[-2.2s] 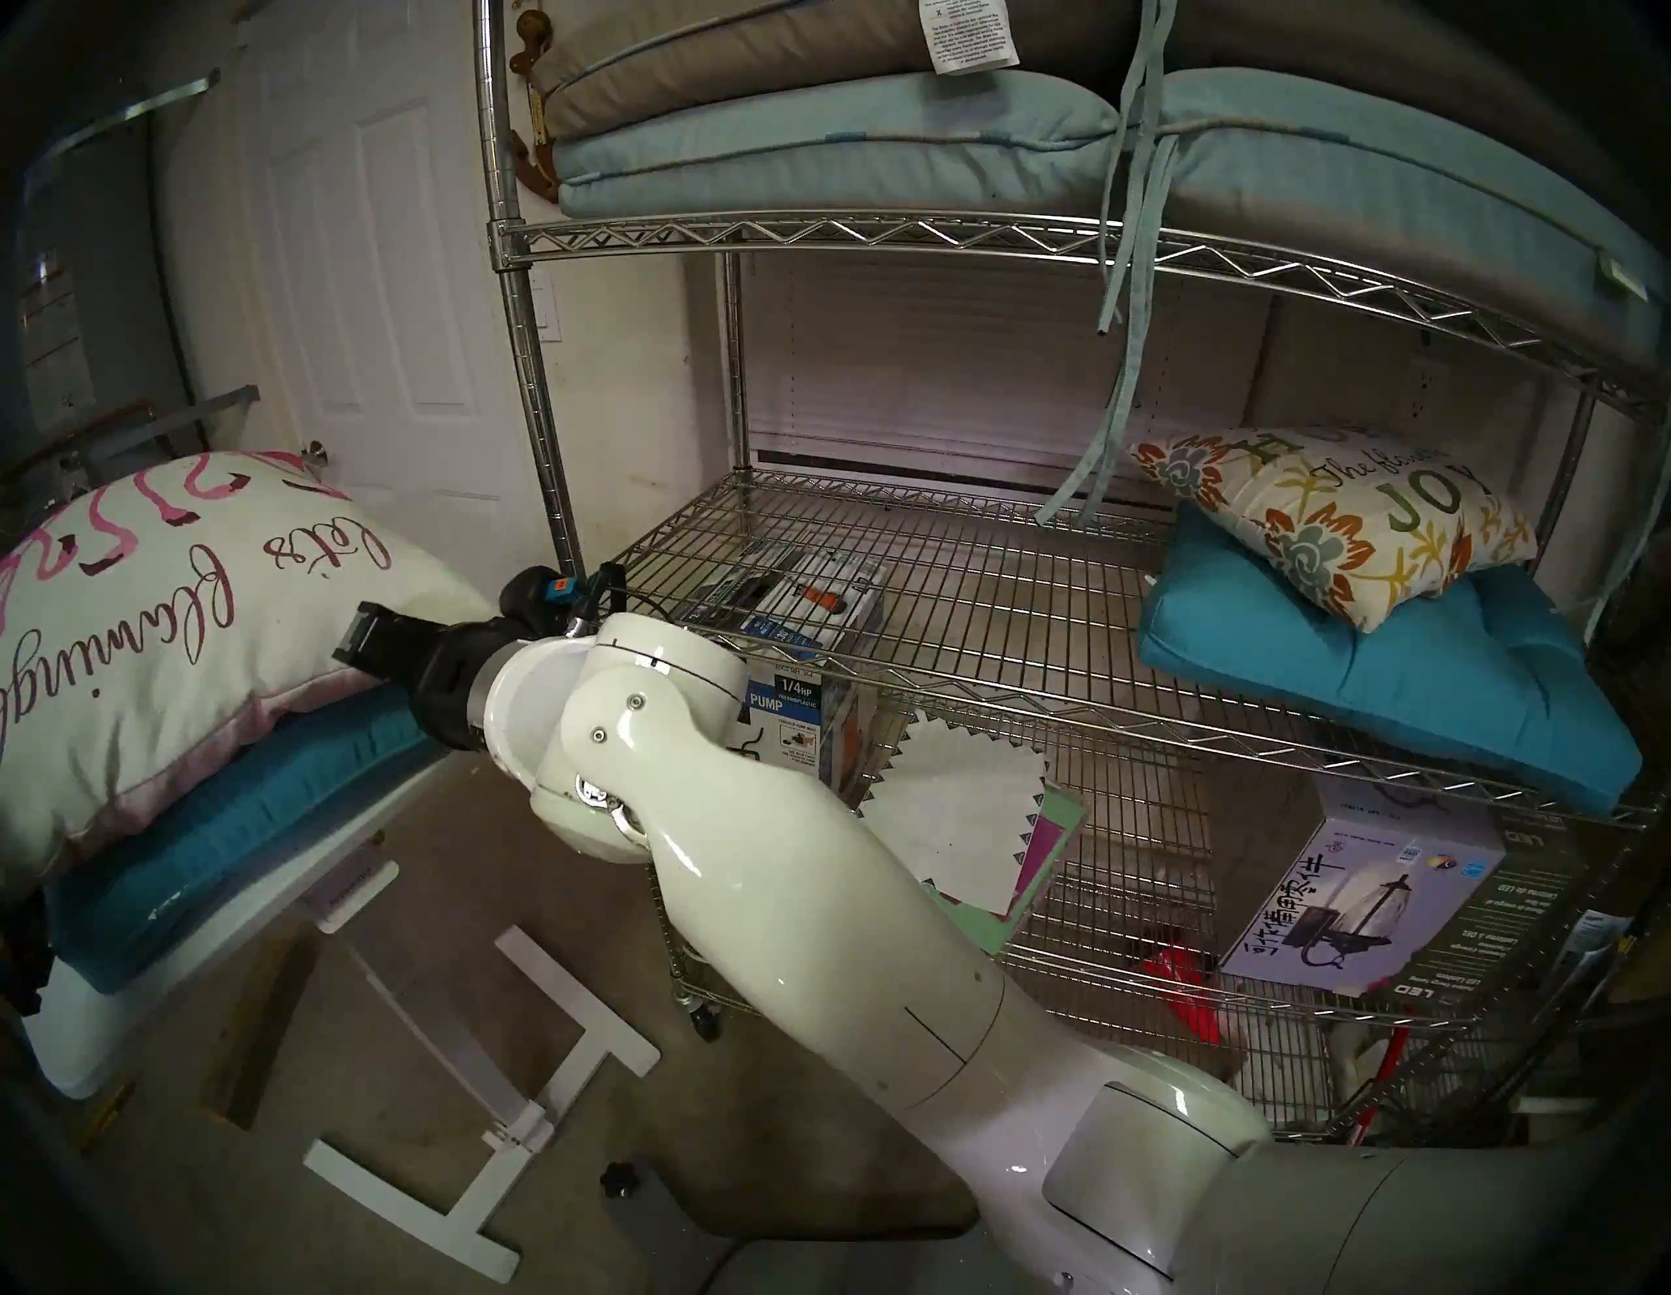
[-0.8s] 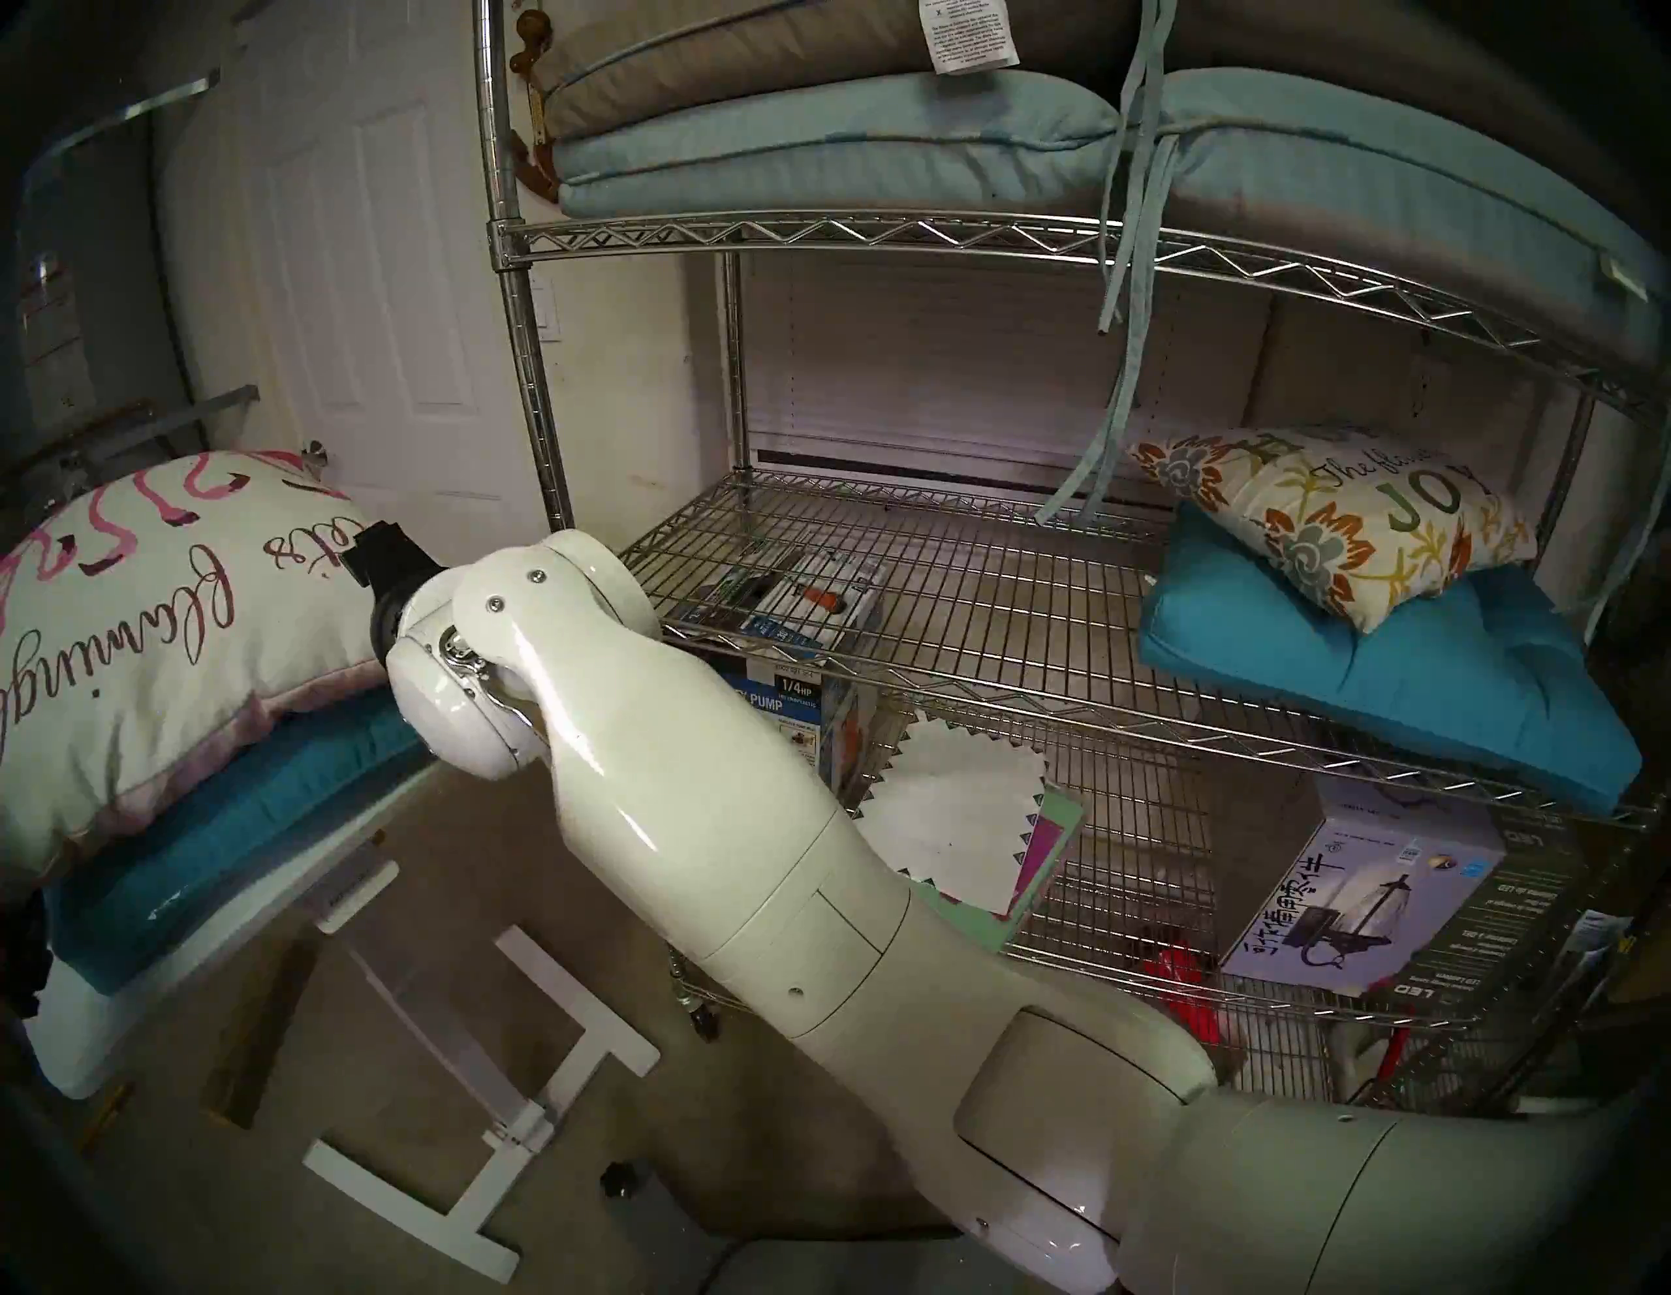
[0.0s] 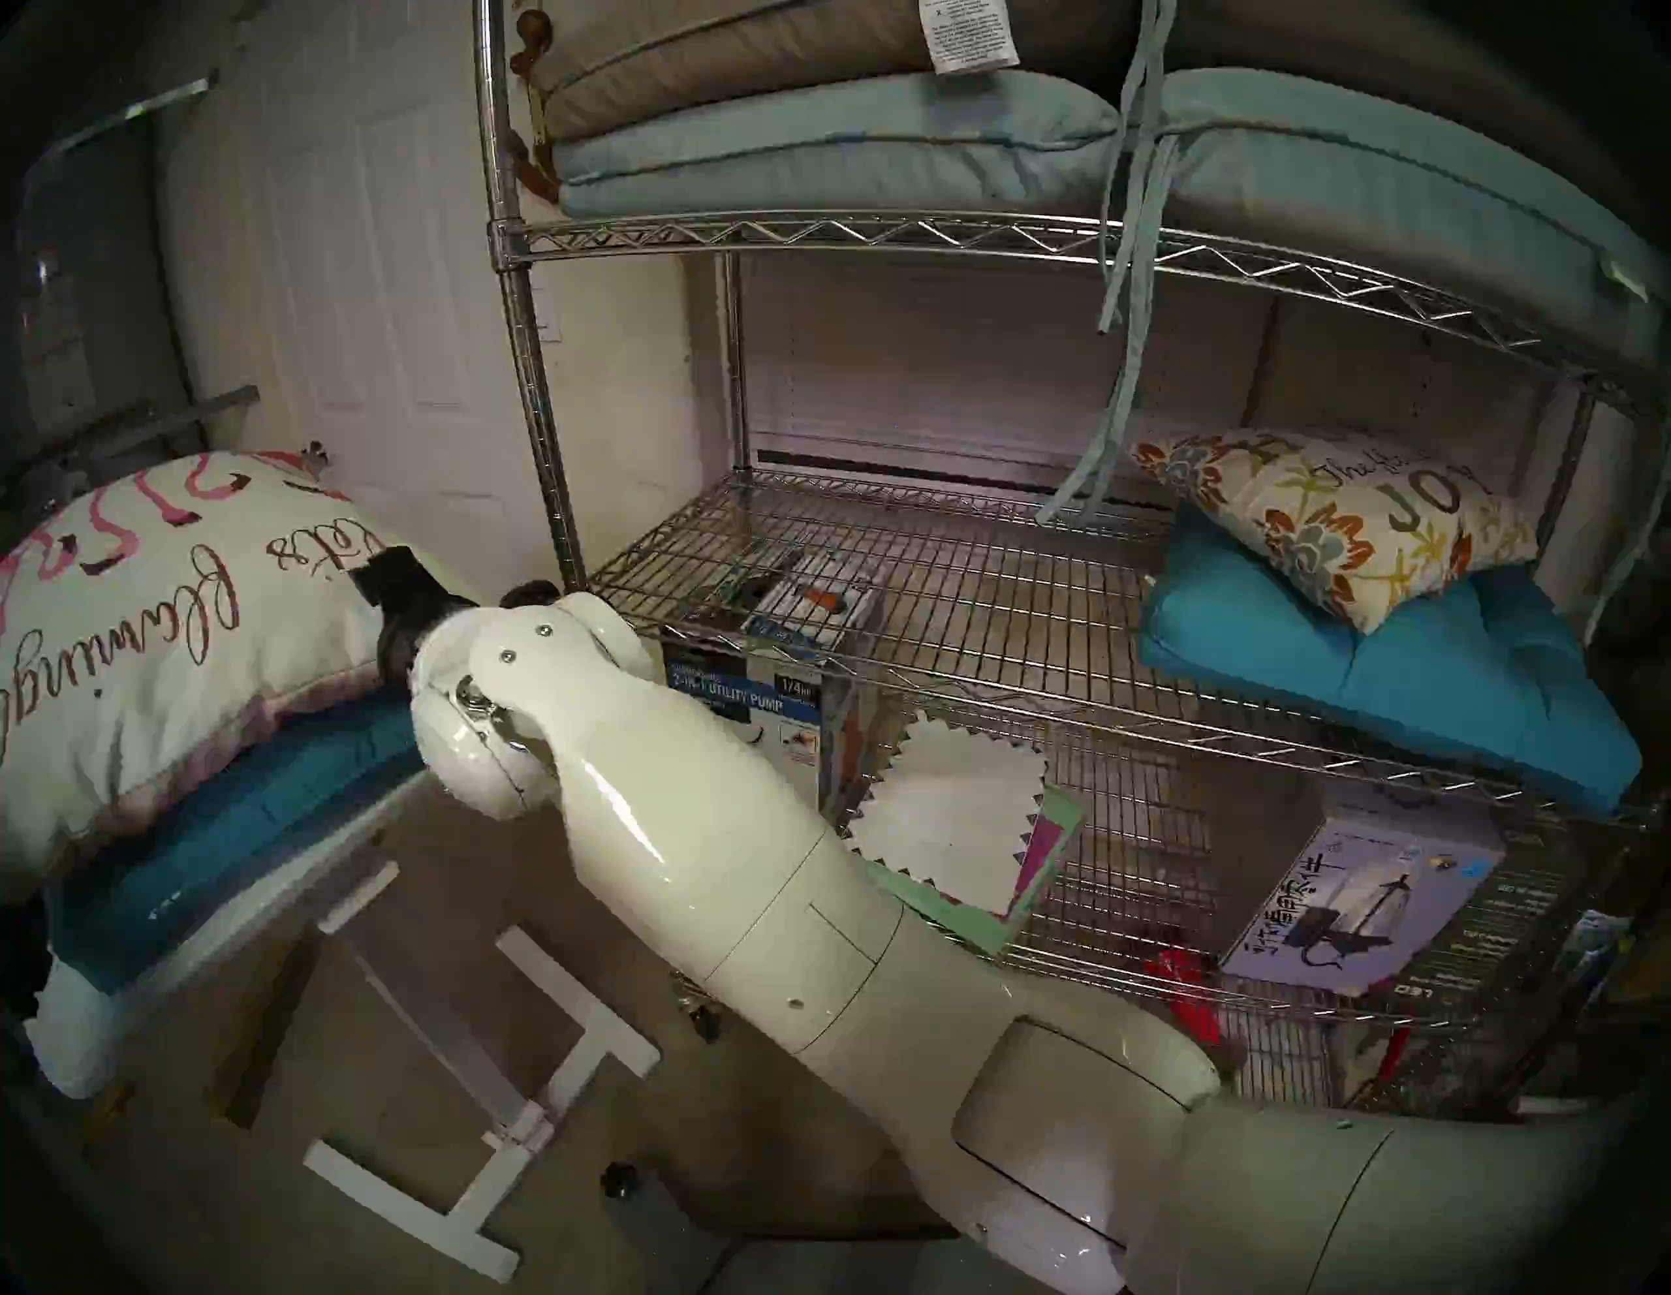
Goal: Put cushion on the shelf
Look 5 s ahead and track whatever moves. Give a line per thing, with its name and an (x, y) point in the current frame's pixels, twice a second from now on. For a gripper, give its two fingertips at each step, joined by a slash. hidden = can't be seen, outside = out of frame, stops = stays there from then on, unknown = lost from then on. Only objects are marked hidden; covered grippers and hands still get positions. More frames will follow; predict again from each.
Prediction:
white and pink flamingo cushion: (188, 642) (188, 642) (188, 642) (188, 642) (189, 641) (192, 640) (203, 635) (222, 626) (248, 616) (279, 604) (318, 589)
robot's left gripper: outside outside outside outside outside outside outside outside (105, 703)/(108, 716) (110, 669)/(115, 682) (122, 628)/(129, 642)
robot's right gripper: (408, 678)/(355, 594) (441, 668)/(397, 587) (416, 682)/(369, 602) (419, 653)/(375, 573) (405, 651)/(358, 572) (371, 615)/(369, 612) (373, 619)/(370, 614) (404, 608)/(402, 604) (429, 582)/(426, 577) (429, 545)/(426, 540) (495, 510)/(492, 505)

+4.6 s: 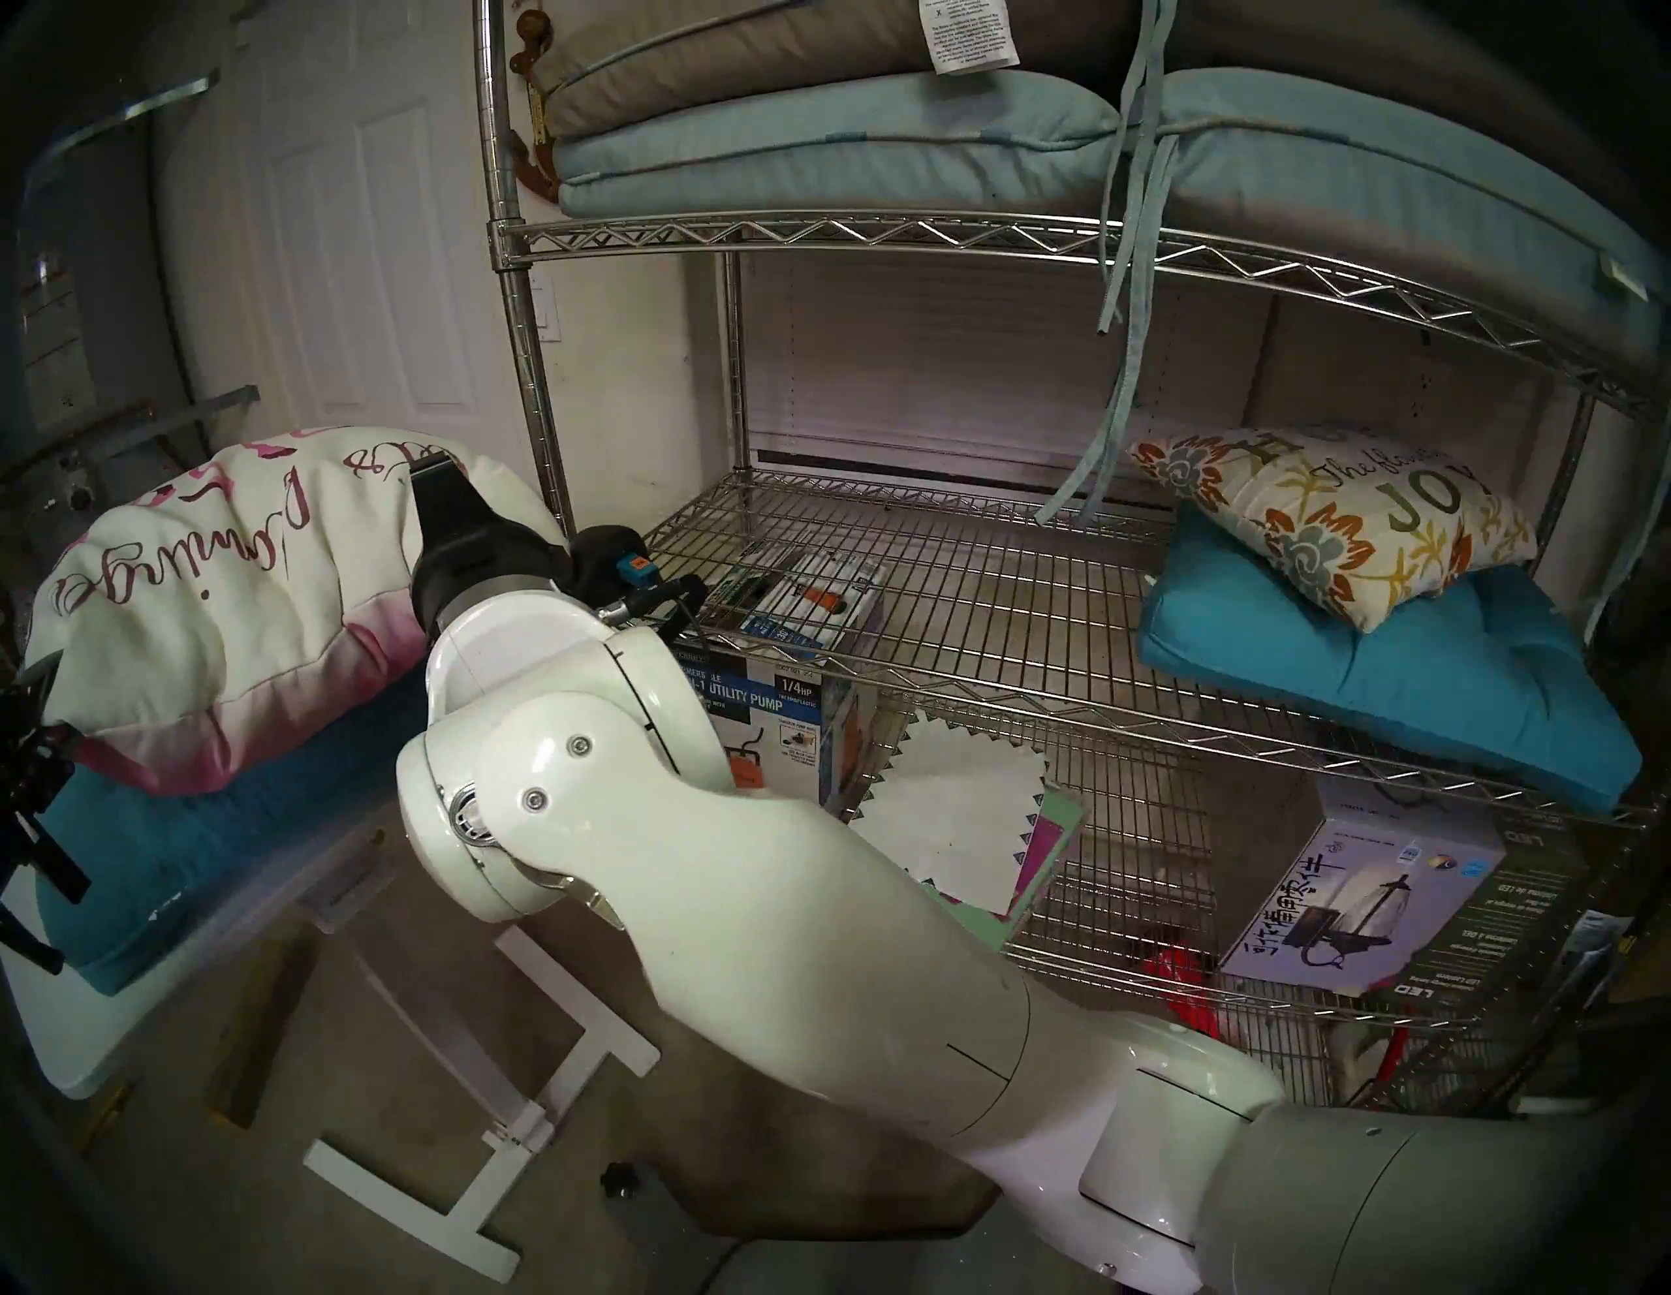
white and pink flamingo cushion: (287, 600) (329, 585) (360, 585) (390, 592) (438, 595) (498, 595) (558, 595) (619, 590) (680, 581) (728, 567) (773, 552)
robot's left gripper: (112, 656)/(117, 670) (127, 623)/(135, 638) (143, 612)/(152, 628) (157, 609)/(167, 626) (193, 592)/(204, 611) (268, 575)/(279, 597) (364, 559)/(373, 583) (463, 549)/(468, 573) (553, 566)/(554, 586) (610, 589)/(607, 607) (648, 591)/(643, 607)
robot's right gripper: (445, 531)/(442, 526) (511, 510)/(509, 504) (543, 499)/(541, 493) (590, 513)/(588, 507) (673, 522)/(671, 516) (748, 529)/(746, 523) (844, 496)/(843, 490) (899, 488)/(898, 483) (948, 497)/(946, 493) (999, 500)/(997, 496) (1027, 492)/(1025, 488)

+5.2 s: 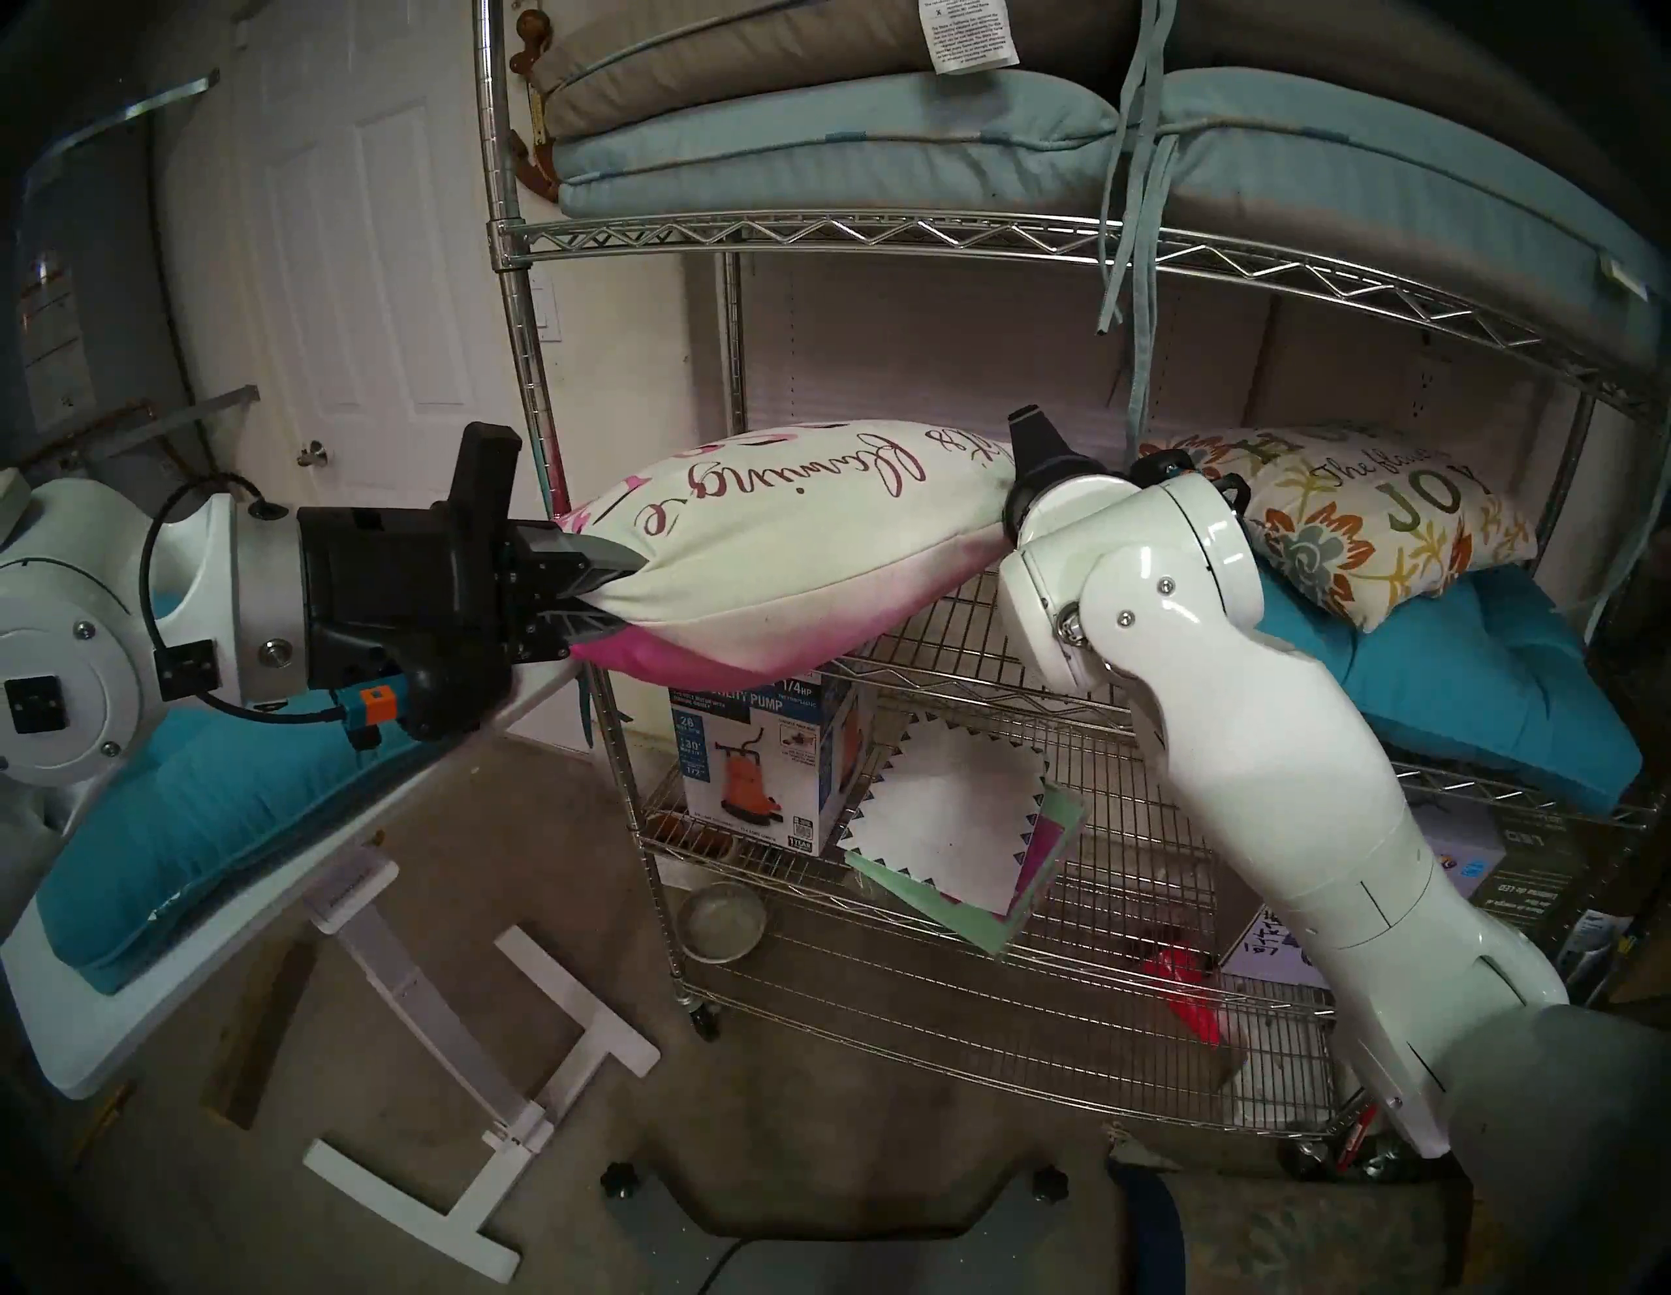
white and pink flamingo cushion: (791, 546) (814, 538) (835, 533) (843, 533) (838, 523) (827, 524) (809, 528) (788, 530) (767, 532) stops
robot's left gripper: (663, 583)/(659, 599) (702, 562)/(697, 578) (728, 556)/(723, 571) (715, 553)/(711, 567) (632, 508)/(629, 521) (604, 504)/(601, 516) (578, 510)/(574, 521) (545, 525)/(541, 534) (520, 531)/(517, 540) stops
robot's right gripper: (1036, 488)/(1034, 484) (1059, 484)/(1057, 481) (1079, 492)/(1078, 488) (1097, 515)/(1096, 511) (1088, 529)/(1086, 525) (1076, 549)/(1074, 545) (1051, 571)/(1049, 566) (997, 583)/(996, 578) (950, 586)/(948, 581) (927, 582)/(925, 577) (917, 579)/(916, 574)

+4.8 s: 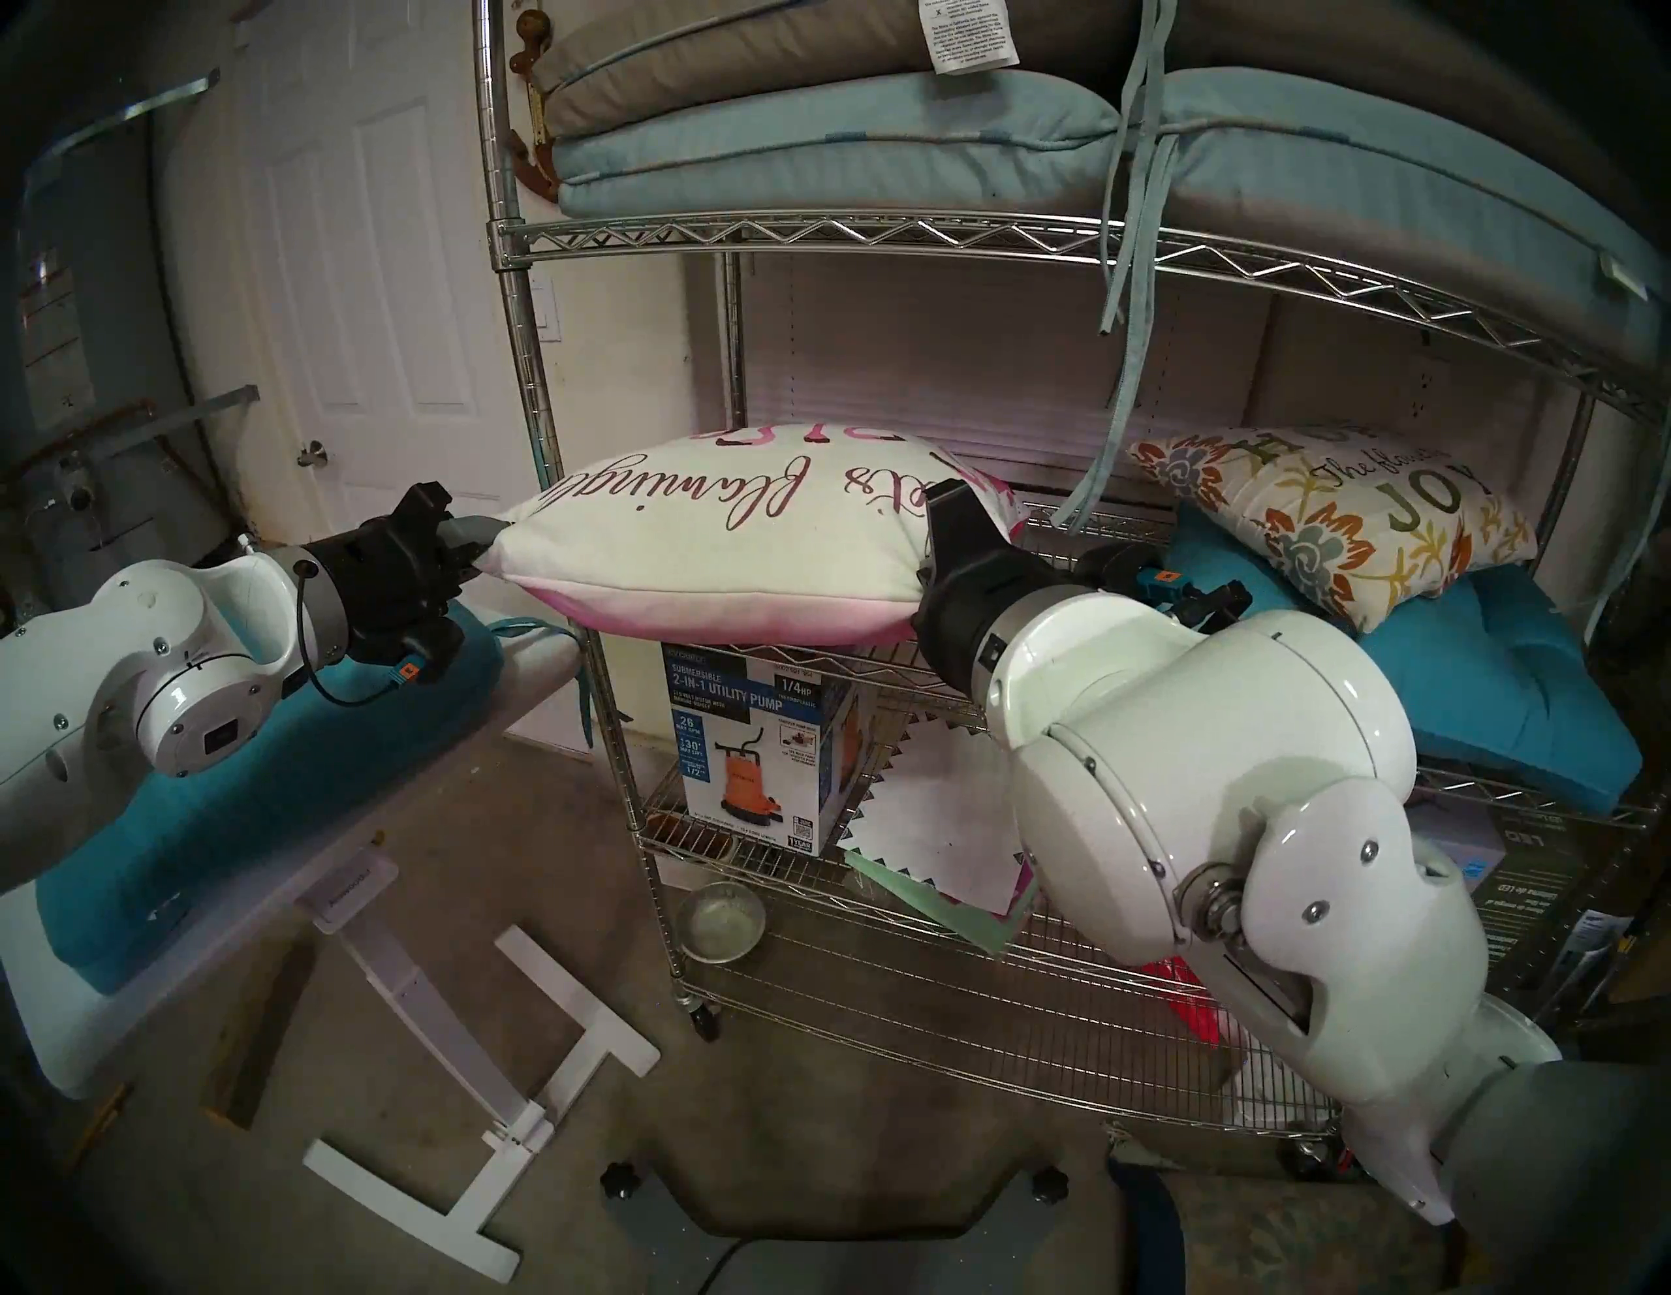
white and pink flamingo cushion: (757, 533) (757, 533) (756, 535) (755, 541) (750, 538) (747, 530) (760, 527) (778, 526) (811, 529) (837, 524) (860, 509)
robot's left gripper: (511, 533)/(507, 541) (511, 532)/(507, 540) (512, 531)/(508, 538) (503, 574)/(500, 580) (502, 567)/(498, 573) (512, 542)/(508, 547) (534, 540)/(529, 545) (575, 549)/(570, 554) (612, 554)/(607, 557) (634, 542)/(629, 545) (660, 522)/(654, 525)
robot's right gripper: (920, 580)/(919, 575) (913, 578)/(911, 574) (903, 581)/(902, 576) (872, 595)/(871, 590) (867, 595)/(865, 590) (905, 574)/(904, 570) (922, 556)/(920, 552) (921, 552)/(919, 548) (917, 580)/(914, 576) (966, 585)/(964, 580) (1000, 575)/(998, 571)

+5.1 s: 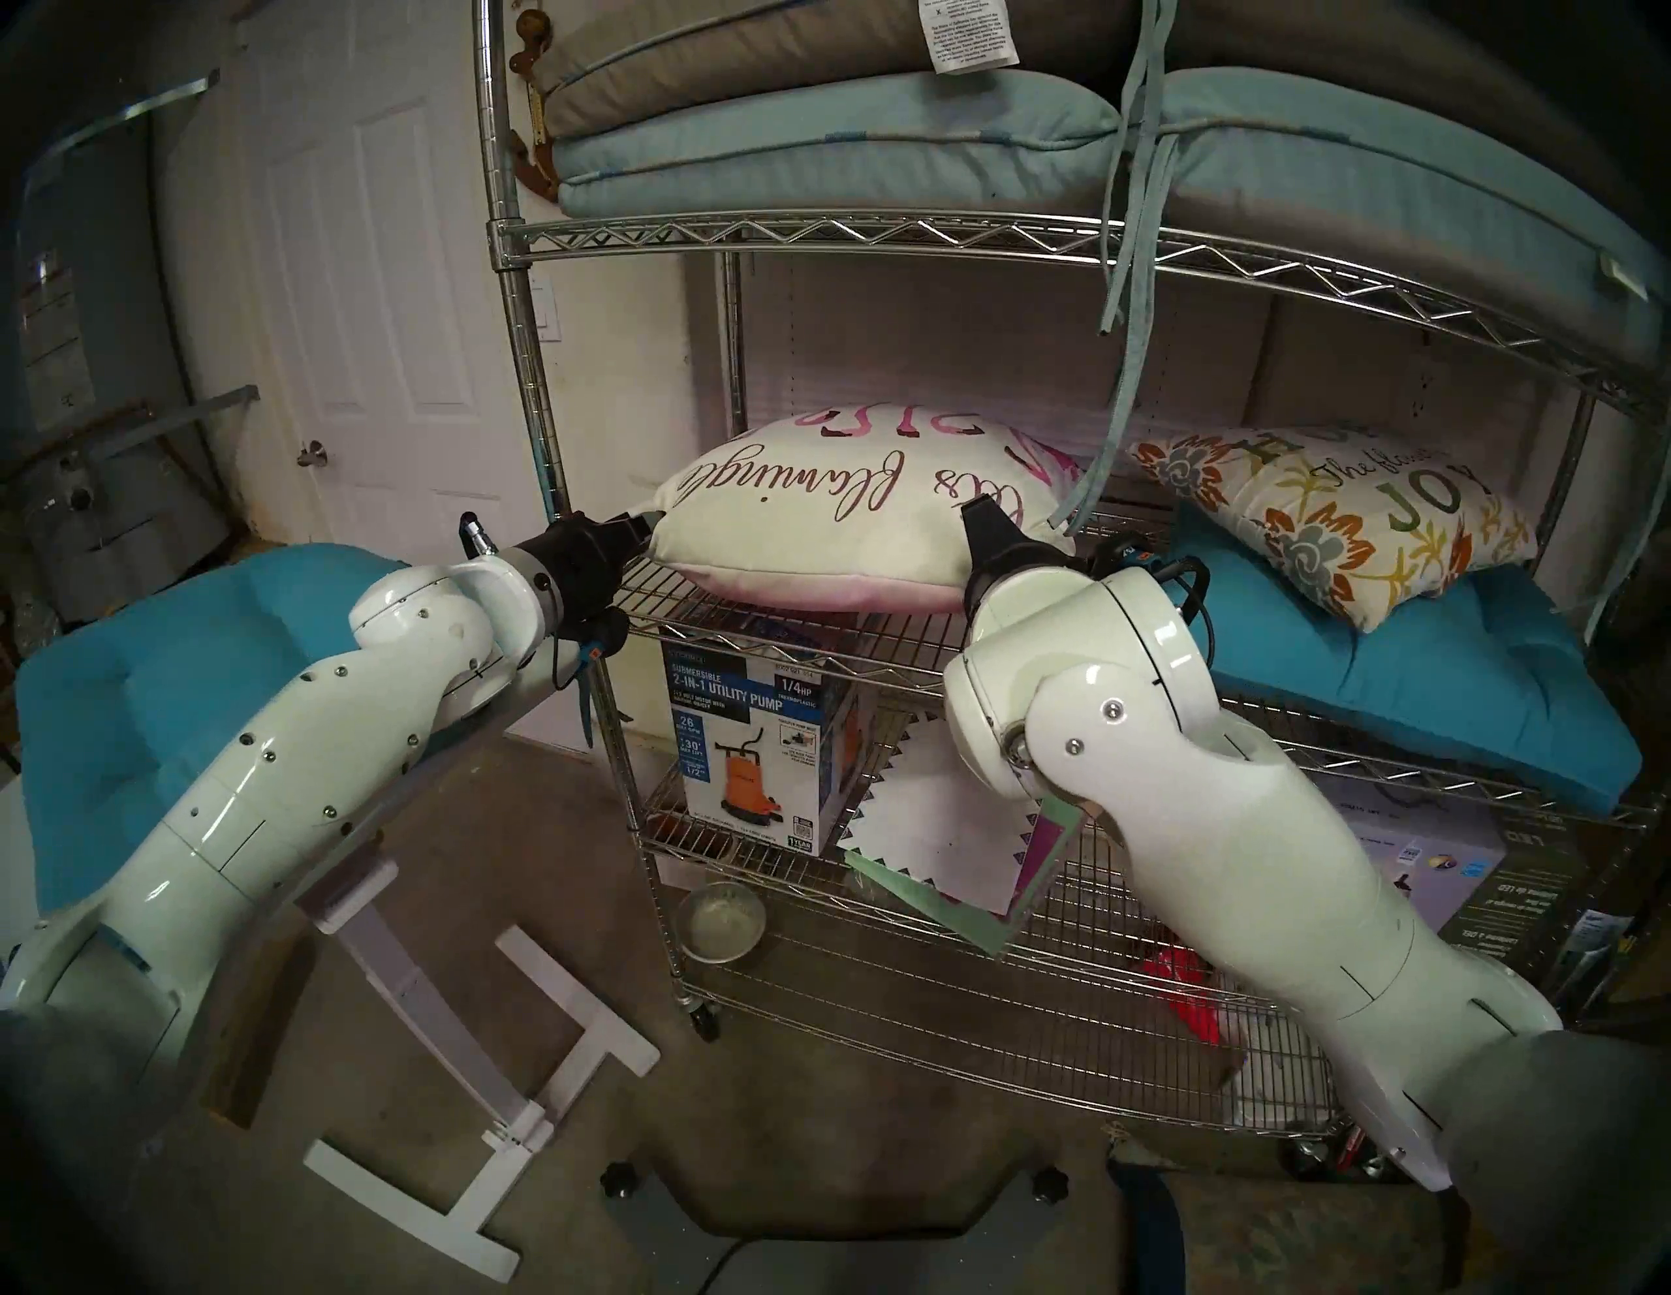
white and pink flamingo cushion: (864, 506) (882, 499) (888, 496) (866, 501) (844, 507) (822, 512) (821, 510) (825, 509) (849, 506) (873, 503) (898, 505)
robot's left gripper: (664, 516)/(658, 520) (675, 511)/(669, 514) (709, 503)/(662, 516) (720, 475)/(667, 481) (696, 493)/(645, 496) (641, 520)/(637, 521) (623, 571)/(619, 571) (651, 565)/(647, 565) (698, 548)/(695, 548) (713, 535)/(710, 535) (722, 524)/(719, 524)
robot's right gripper: (1000, 573)/(998, 569) (986, 565)/(984, 561) (967, 589)/(929, 511) (947, 571)/(909, 489) (945, 574)/(906, 486) (934, 543)/(932, 538) (918, 561)/(916, 556) (926, 549)/(924, 545) (947, 544)/(945, 540) (966, 585)/(929, 502) (978, 594)/(941, 509)

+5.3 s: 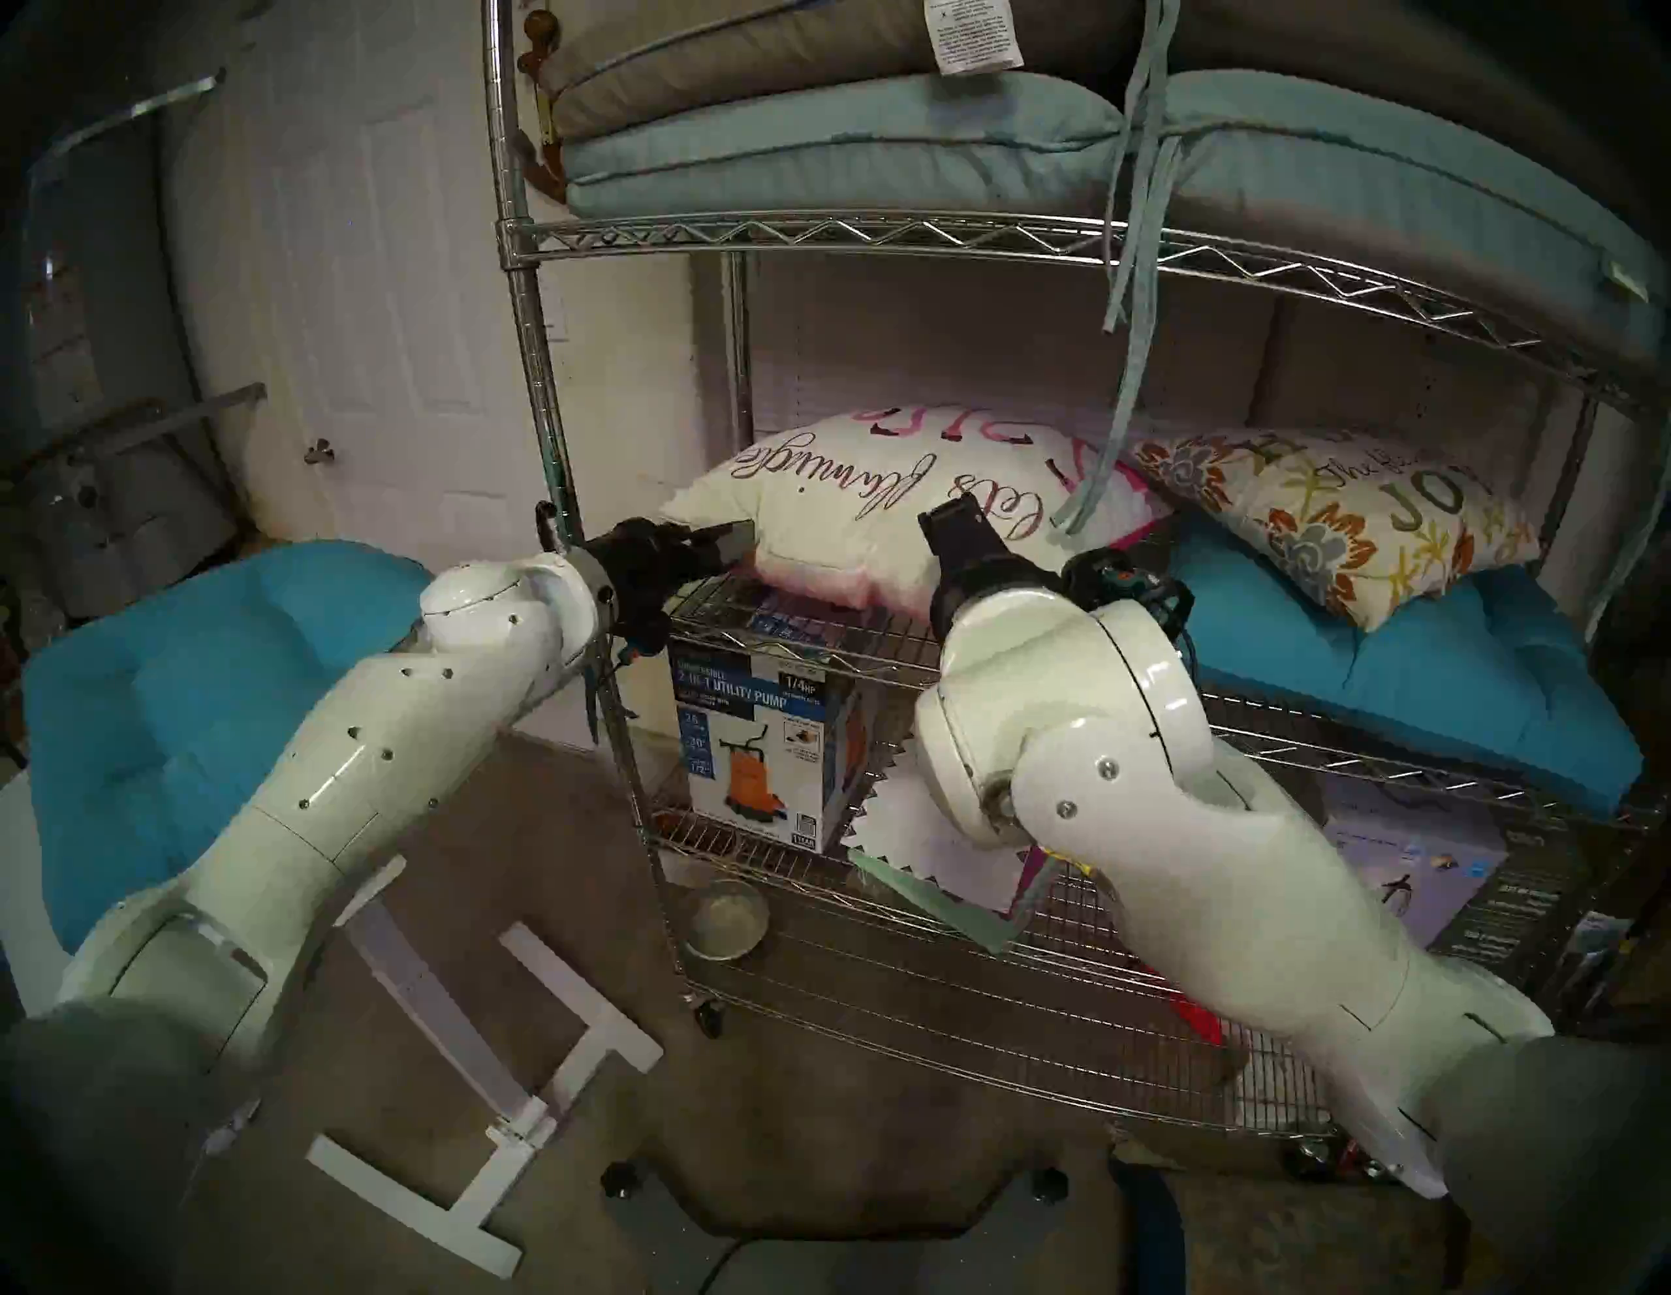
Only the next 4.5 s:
robot's left gripper: (735, 523)/(721, 523) (759, 525)/(702, 526) (751, 539)/(693, 538) (731, 561)/(672, 560) (695, 551)/(691, 552) (722, 544)/(659, 551) (701, 535)/(635, 547) (696, 543)/(627, 559) (690, 542)/(618, 561) (677, 533)/(600, 553)

